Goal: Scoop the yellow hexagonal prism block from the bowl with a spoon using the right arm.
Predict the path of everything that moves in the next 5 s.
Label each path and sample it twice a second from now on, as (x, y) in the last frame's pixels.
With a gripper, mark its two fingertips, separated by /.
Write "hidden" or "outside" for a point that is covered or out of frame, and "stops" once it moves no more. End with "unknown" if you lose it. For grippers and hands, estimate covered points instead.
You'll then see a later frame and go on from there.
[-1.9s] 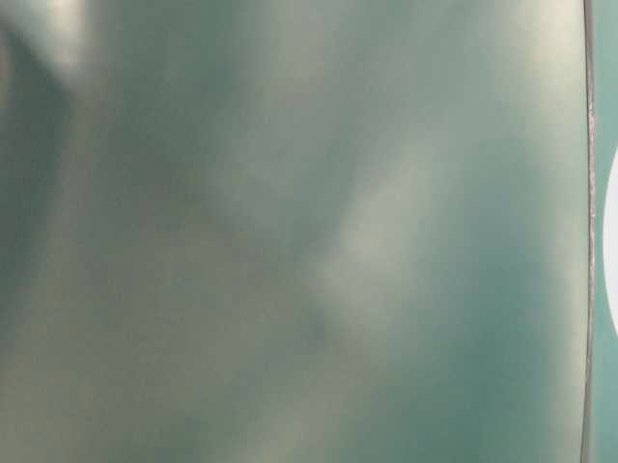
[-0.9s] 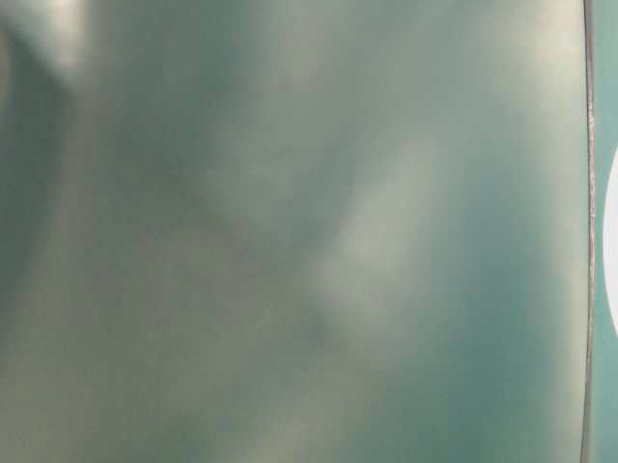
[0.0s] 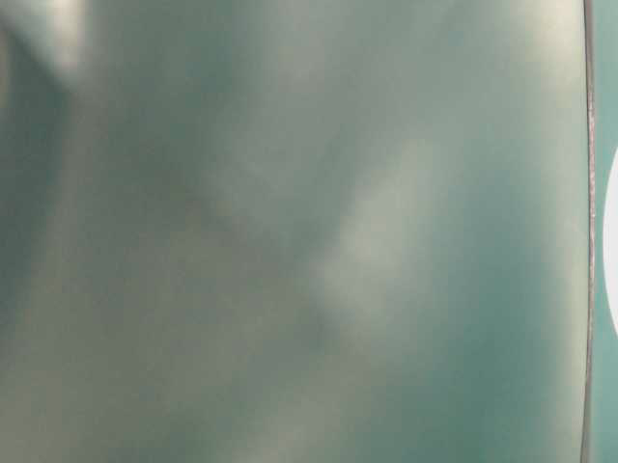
red plastic spoon: hidden hidden hidden hidden hidden (542, 102) (570, 109) (570, 98) (577, 109) (574, 174) (521, 217)
robot's right gripper: outside outside outside outside outside (469, 45)/(482, 56) (504, 100)/(509, 96) (570, 105)/(567, 98) (616, 152)/(609, 140) (593, 233)/(588, 214) (485, 267)/(495, 246)

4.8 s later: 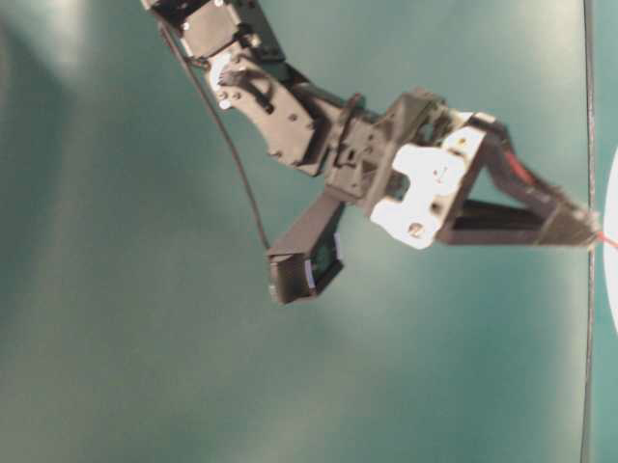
red plastic spoon: (570, 212) (462, 222) (468, 131) (550, 104) (566, 131) (575, 167) (559, 227) (522, 240) (509, 137) (550, 97) (557, 91)
robot's right gripper: (573, 254)/(573, 232) (399, 211)/(420, 195) (401, 114)/(423, 99) (510, 114)/(518, 96) (599, 171)/(598, 147) (609, 229)/(607, 201) (560, 276)/(564, 245) (433, 237)/(451, 213) (435, 134)/(451, 119) (519, 118)/(525, 103) (592, 134)/(589, 115)

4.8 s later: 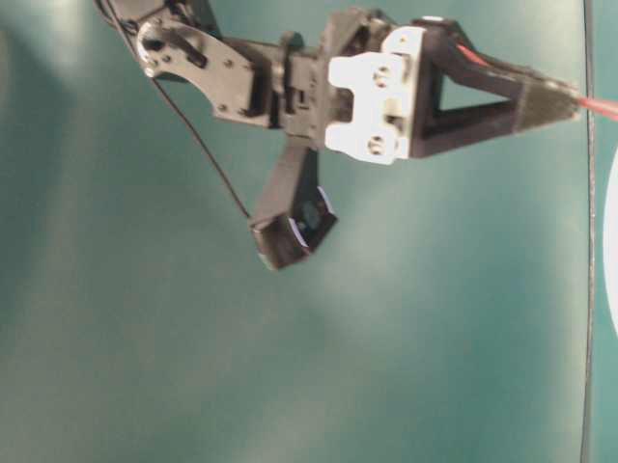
red plastic spoon: (550, 89) (564, 104) (577, 131) (577, 173) (568, 213) (564, 192) (562, 146) (560, 100) (560, 90) (565, 106) (570, 136)
robot's right gripper: (558, 127)/(559, 110) (613, 148)/(607, 128) outside (615, 251)/(611, 224) (562, 265)/(564, 238) (492, 212)/(501, 192) (503, 104)/(506, 93) (547, 114)/(541, 101) (586, 125)/(576, 110) (613, 147)/(599, 130) outside/(609, 169)

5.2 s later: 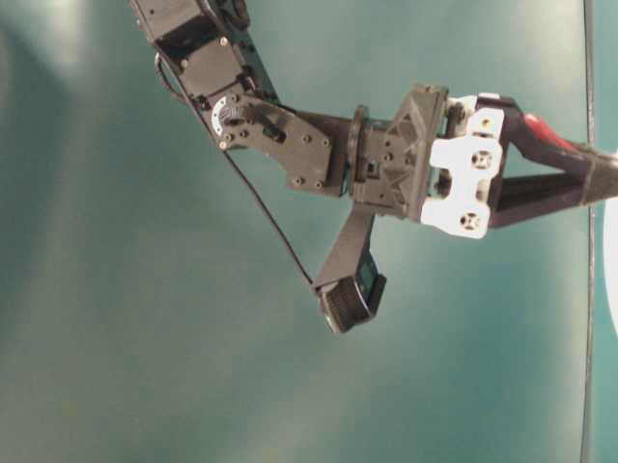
red plastic spoon: (572, 147) (568, 200) (564, 254) (539, 289) (478, 258) (488, 164) (616, 79) hidden hidden hidden hidden
robot's right gripper: outside/(609, 180) (610, 233)/(599, 210) (547, 276)/(543, 252) (483, 280)/(485, 257) (439, 268)/(450, 249) (428, 67)/(449, 79) outside outside outside outside outside

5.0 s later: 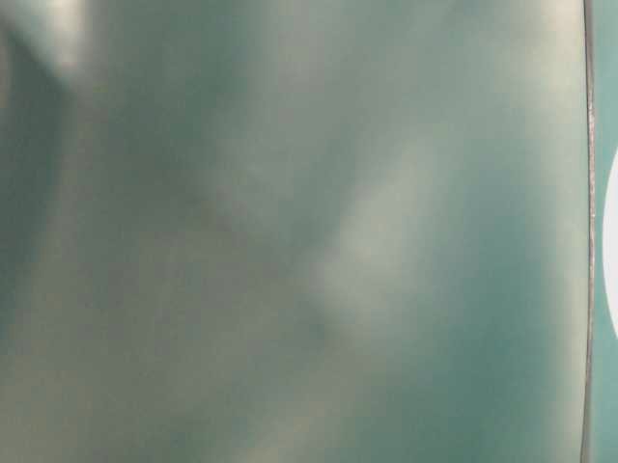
red plastic spoon: hidden hidden hidden hidden hidden hidden hidden (590, 83) (532, 77) (552, 99) (562, 118)
robot's right gripper: outside outside outside outside outside outside outside outside (450, 8)/(457, 29) (472, 65)/(476, 84) (488, 96)/(494, 110)

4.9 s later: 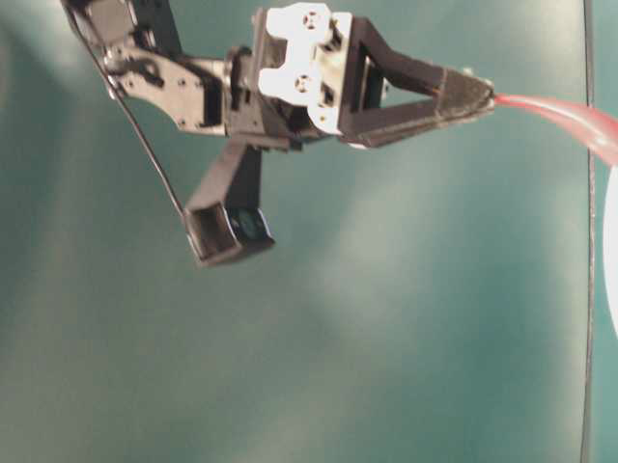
red plastic spoon: (560, 116) (567, 124) (575, 120) (576, 108) (578, 126) (575, 154) (575, 177) (579, 187) (580, 185) (578, 179) (579, 202)
white bowl: (611, 241) (611, 241) (611, 241) (611, 241) (611, 241) (611, 241) (610, 236) (607, 228) (608, 230) (610, 238) (611, 242)
robot's right gripper: (475, 92)/(481, 107) (531, 111)/(532, 123) (564, 126)/(561, 136) (565, 97)/(563, 109) (587, 119)/(583, 129) (606, 178)/(597, 182) (609, 221)/(599, 220) (605, 236)/(597, 233) (606, 233)/(598, 228) (592, 220)/(585, 214) (563, 209)/(557, 203)

